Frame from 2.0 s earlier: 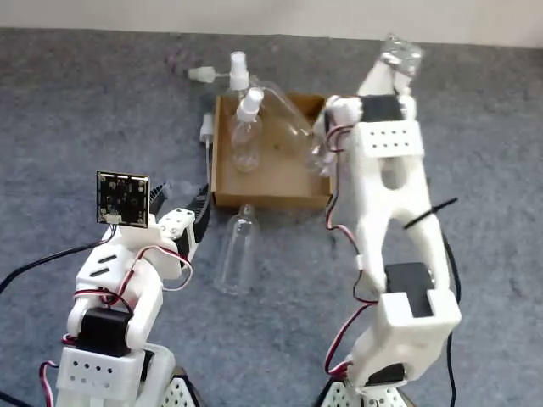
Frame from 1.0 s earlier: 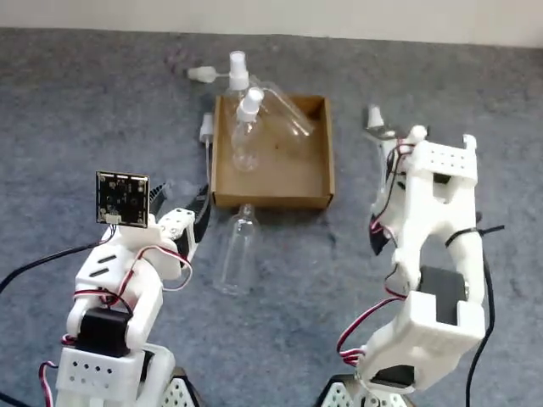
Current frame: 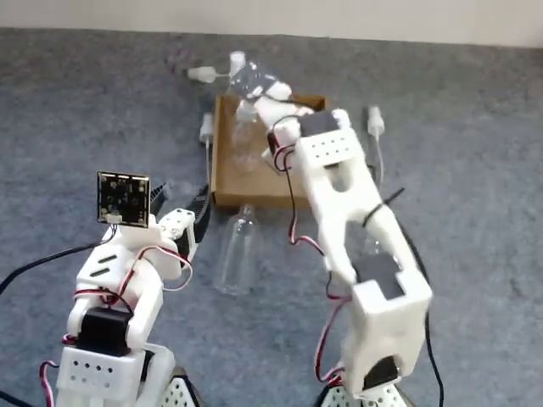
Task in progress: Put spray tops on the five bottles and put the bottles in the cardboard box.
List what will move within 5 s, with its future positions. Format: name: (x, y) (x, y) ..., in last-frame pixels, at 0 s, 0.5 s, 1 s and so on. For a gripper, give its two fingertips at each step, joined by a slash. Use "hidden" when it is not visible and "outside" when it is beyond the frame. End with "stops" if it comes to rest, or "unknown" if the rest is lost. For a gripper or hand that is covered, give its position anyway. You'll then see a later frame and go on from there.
clear plastic bottle: (238, 117) (237, 116) (235, 109) (234, 101) (233, 100) (233, 100) hidden hidden (225, 104) (197, 122) (182, 161)
clear plastic bottle: (244, 143) (253, 137) (249, 138) (243, 150) (243, 153) (243, 153) (243, 153) (255, 156) (256, 160) (254, 162) (259, 164)
clear plastic bottle: (282, 109) (282, 103) (289, 93) hidden hidden (299, 103) (299, 103) (299, 101) (296, 102) (284, 108) (285, 107)
white spray top: (238, 86) (236, 85) (231, 77) (228, 70) (227, 69) hidden hidden (221, 71) (217, 74) (193, 87) hidden
white spray top: (245, 119) (265, 105) (269, 101) (256, 114) (254, 117) hidden hidden (276, 119) (281, 124) (287, 137) (289, 137)
white spray top: (222, 76) (227, 72) (233, 71) stops
left gripper: (164, 184)/(208, 185) (164, 184)/(208, 185) (164, 184)/(208, 185) (164, 184)/(208, 185) (157, 186)/(203, 185) (73, 216)/(98, 211) (78, 252)/(97, 248) (85, 259)/(103, 256) (84, 258)/(102, 255) (83, 254)/(100, 251) (85, 253)/(102, 250)
right gripper: (293, 148)/(271, 165) (293, 135)/(273, 152) (292, 119)/(271, 136) (294, 108)/(272, 123) (290, 92)/(265, 104) (261, 89)/(235, 103) (247, 99)/(220, 114) (247, 110)/(223, 121) (245, 112)/(223, 123) (219, 125)/(199, 136) (204, 149)/(182, 157)

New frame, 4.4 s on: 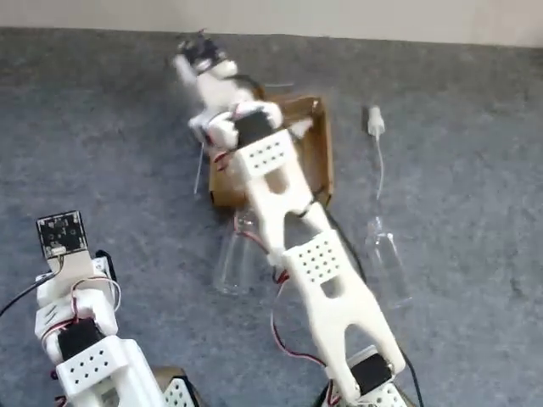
clear plastic bottle: (199, 114) (185, 153) (171, 191) (162, 215) stops
clear plastic bottle: (253, 161) (258, 163) (263, 166) (266, 167) (266, 167) (269, 166) (273, 165) hidden (415, 147) (412, 176) (412, 176)
clear plastic bottle: (284, 109) (285, 108) (285, 107) (285, 106) (285, 106) (281, 106) (274, 107) (273, 111) stops
white spray top: (193, 87) hidden hidden hidden (167, 148) stops
white spray top: (287, 137) (288, 137) (290, 137) (291, 137) (292, 137) (294, 137) hidden (378, 85) (388, 90) (379, 102) (379, 102)
right gripper: (222, 120)/(202, 132) (207, 145)/(186, 152) (191, 169)/(169, 173) (202, 167)/(178, 169) (251, 149)/(223, 150) (282, 161)/(256, 157) (314, 154)/(291, 149) (379, 130)/(356, 125) (426, 153)/(402, 150) (417, 175)/(388, 184) (386, 153)/(355, 160)

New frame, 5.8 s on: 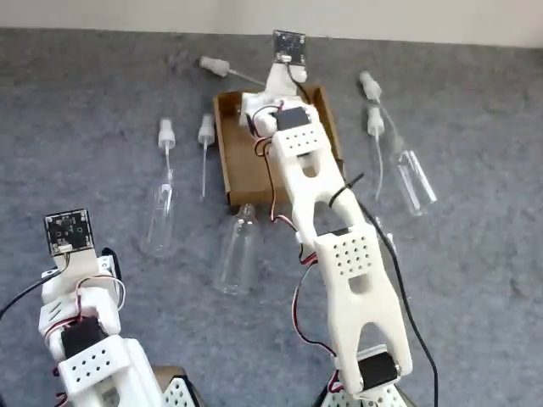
clear plastic bottle: (272, 113) (272, 113) (274, 113) (275, 114) (276, 114) (276, 116) (283, 126) (305, 135) (334, 160) (375, 209) (416, 259)
left gripper: (89, 252)/(106, 248) (89, 252)/(106, 248) (89, 252)/(106, 248) (89, 252)/(106, 248) (89, 252)/(106, 248) (89, 252)/(106, 248) (89, 252)/(106, 248) (89, 252)/(106, 248) (95, 258)/(112, 255) (111, 272)/(125, 271) (127, 286)/(139, 287)
right gripper: (287, 120)/(259, 114) (284, 127)/(267, 102) (284, 128)/(269, 101) (284, 132)/(270, 107) (285, 133)/(271, 110) (286, 125)/(273, 98) (291, 134)/(280, 114) (312, 140)/(295, 129) (343, 163)/(322, 159) (389, 211)/(367, 214) (434, 259)/(411, 268)

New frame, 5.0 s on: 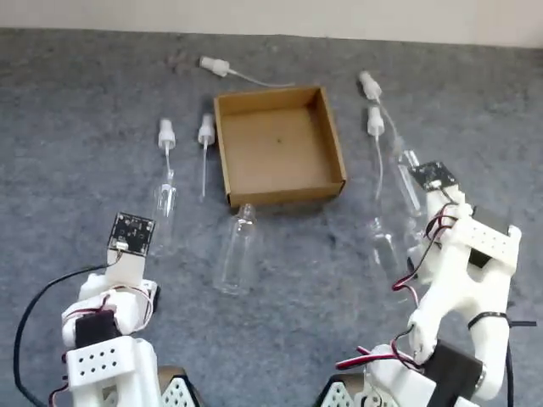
clear plastic bottle: (412, 176) (412, 176) (412, 176) (412, 176) (416, 190) (408, 201) (397, 209) stops
white spray top: (379, 102) (379, 102) (379, 102) (379, 102) hidden hidden hidden hidden hidden hidden (327, 294)
white spray top: (377, 142) (377, 142) (377, 142) hidden (372, 140) hidden hidden (366, 163) stops
left gripper: (127, 286)/(139, 287) (127, 286)/(139, 287) (127, 286)/(139, 287) (127, 286)/(139, 287) (127, 286)/(139, 287) (127, 286)/(139, 287) (127, 286)/(139, 287) (127, 286)/(139, 287) (120, 275)/(133, 277) (112, 262)/(124, 264) (104, 249)/(116, 251)
right gripper: (434, 259)/(411, 268) (415, 195)/(392, 203) (395, 131)/(373, 138) (383, 120)/(364, 126) (388, 131)/(375, 133) (367, 159)/(355, 162) (333, 195)/(322, 201) (321, 236)/(308, 244) (354, 244)/(339, 252) (390, 247)/(375, 254) (427, 250)/(410, 257)

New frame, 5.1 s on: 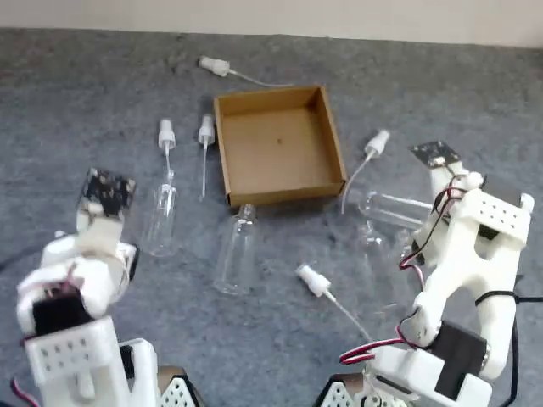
clear plastic bottle: (162, 215) (162, 215) (162, 215) (162, 215) (162, 215) (162, 215) (156, 215) (151, 215) (152, 216) stops
clear plastic bottle: (413, 267) (413, 267) (413, 267) (426, 280) (431, 284) stops
clear plastic bottle: (378, 266) (378, 266) (374, 266) (376, 267) (391, 266) stops
white spray top: (167, 148) (167, 148) (167, 148) (167, 148) (167, 148) (167, 148) hidden hidden hidden (125, 85) (118, 76)
left gripper: (102, 246)/(115, 248) (104, 216)/(117, 219) (108, 190)/(121, 193) (111, 182)/(124, 186) (110, 161)/(127, 164) (146, 131)/(169, 131) (134, 101)/(151, 101) (121, 70)/(133, 70) (104, 75)/(116, 75) (90, 91)/(103, 89) (85, 89)/(97, 82)
right gripper: (434, 250)/(417, 258) (427, 261)/(411, 269) (415, 270)/(399, 278) (428, 290)/(412, 297) (434, 288)/(417, 293) stops

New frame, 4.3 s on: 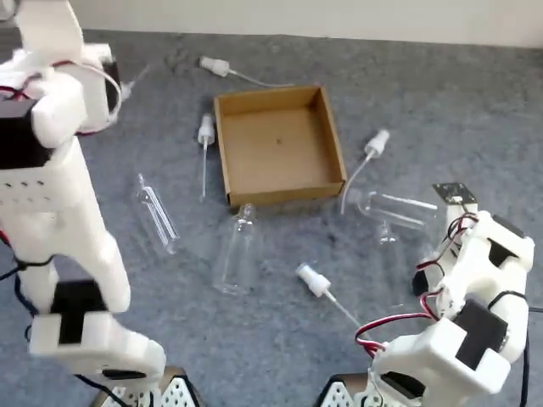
clear plastic bottle: (391, 266) (391, 266) (391, 266) (391, 266) (391, 266) (391, 266) (391, 266) (386, 266) (372, 265) (368, 265) (365, 265)
white spray top: (127, 88) (121, 79) (114, 71) (108, 62) stops
left gripper: (92, 92)/(105, 92) (87, 90)/(99, 85) (81, 88)/(93, 77) (76, 86)/(87, 70) (72, 98)/(89, 87) (68, 111)/(90, 104) (64, 123)/(92, 121) (97, 199)/(116, 196) (120, 231)/(134, 228) (125, 244)/(139, 242) (128, 275)/(140, 275)
right gripper: (434, 287)/(417, 292) (434, 288)/(418, 292) (435, 288)/(419, 292) (435, 288)/(419, 293) (437, 281)/(421, 284) (439, 274)/(422, 276) (441, 267)/(423, 268) (433, 257)/(419, 255) (417, 271)/(404, 269) (413, 275)/(399, 274) (410, 282)/(397, 282)

